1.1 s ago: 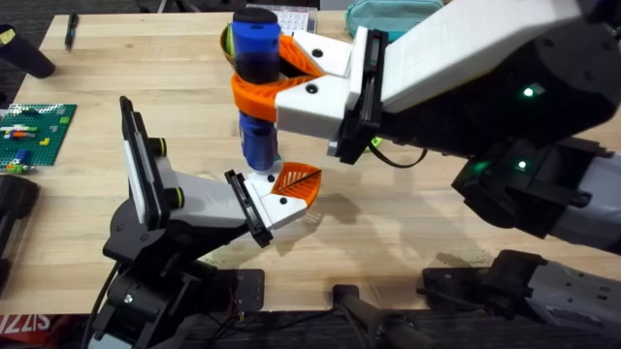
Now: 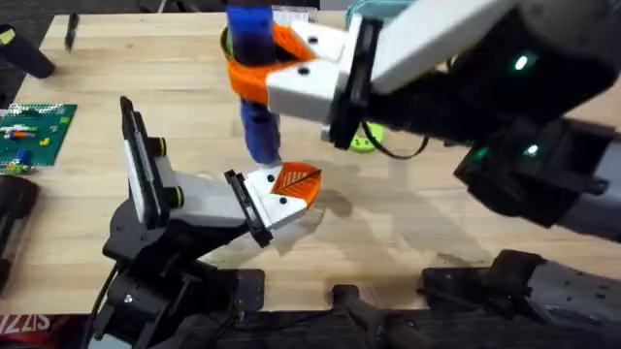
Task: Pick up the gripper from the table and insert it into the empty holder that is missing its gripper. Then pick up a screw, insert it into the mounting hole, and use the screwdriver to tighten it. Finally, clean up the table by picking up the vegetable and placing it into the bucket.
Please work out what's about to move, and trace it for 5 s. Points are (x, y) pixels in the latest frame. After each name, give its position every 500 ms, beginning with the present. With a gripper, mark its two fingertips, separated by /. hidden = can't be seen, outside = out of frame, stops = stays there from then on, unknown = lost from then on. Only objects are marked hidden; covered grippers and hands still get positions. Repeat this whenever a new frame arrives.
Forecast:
blue electric screwdriver: (255, 78) (259, 74) (262, 70) (246, 89) (245, 85) (248, 86) (250, 89) (249, 92) (247, 93) (243, 82) (248, 44)
right gripper: (228, 64)/(244, 28) (228, 57)/(246, 15) (228, 50)/(248, 2) (213, 81)/(232, 27) (213, 77)/(232, 22) (216, 78)/(235, 22) (217, 80)/(236, 24) (216, 84)/(234, 29) (215, 86)/(231, 31) (208, 71)/(227, 22) (209, 12)/(239, 0)

